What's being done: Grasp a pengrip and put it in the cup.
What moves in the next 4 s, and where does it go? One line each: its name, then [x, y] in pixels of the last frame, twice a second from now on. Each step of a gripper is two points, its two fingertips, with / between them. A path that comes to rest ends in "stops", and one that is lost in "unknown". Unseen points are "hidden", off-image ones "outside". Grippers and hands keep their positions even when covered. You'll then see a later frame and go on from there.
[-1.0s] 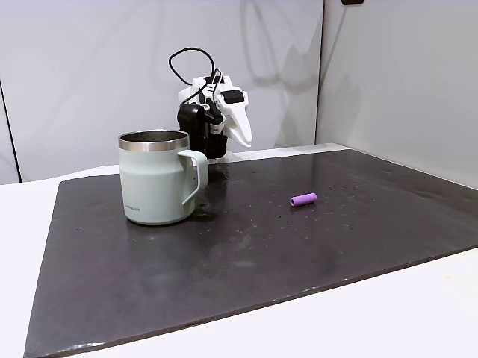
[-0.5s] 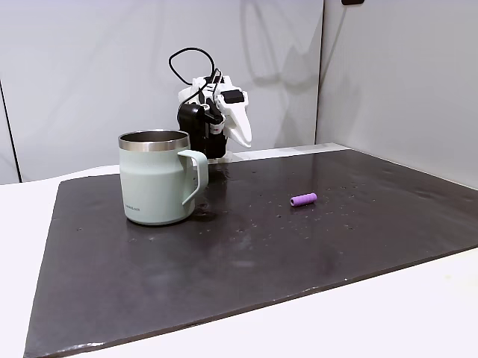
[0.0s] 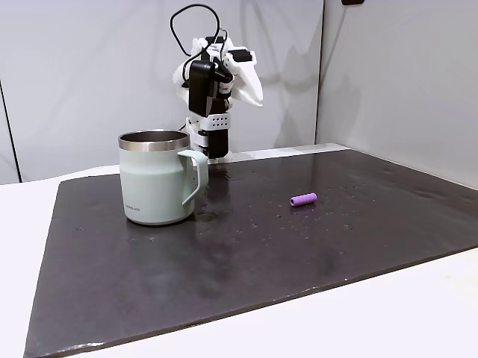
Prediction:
purple pen grip: [303, 200] [303, 200] [303, 200] [303, 200] [303, 200] [299, 171] [276, 122] [214, 94] [176, 78]
white robot gripper: [290, 75]/[283, 89] [290, 75]/[283, 89] [315, 119]/[301, 126] [321, 181]/[303, 173] [314, 210]/[301, 195] [306, 174]/[301, 169] [282, 124]/[279, 120] [219, 96]/[219, 92] [181, 79]/[183, 76]

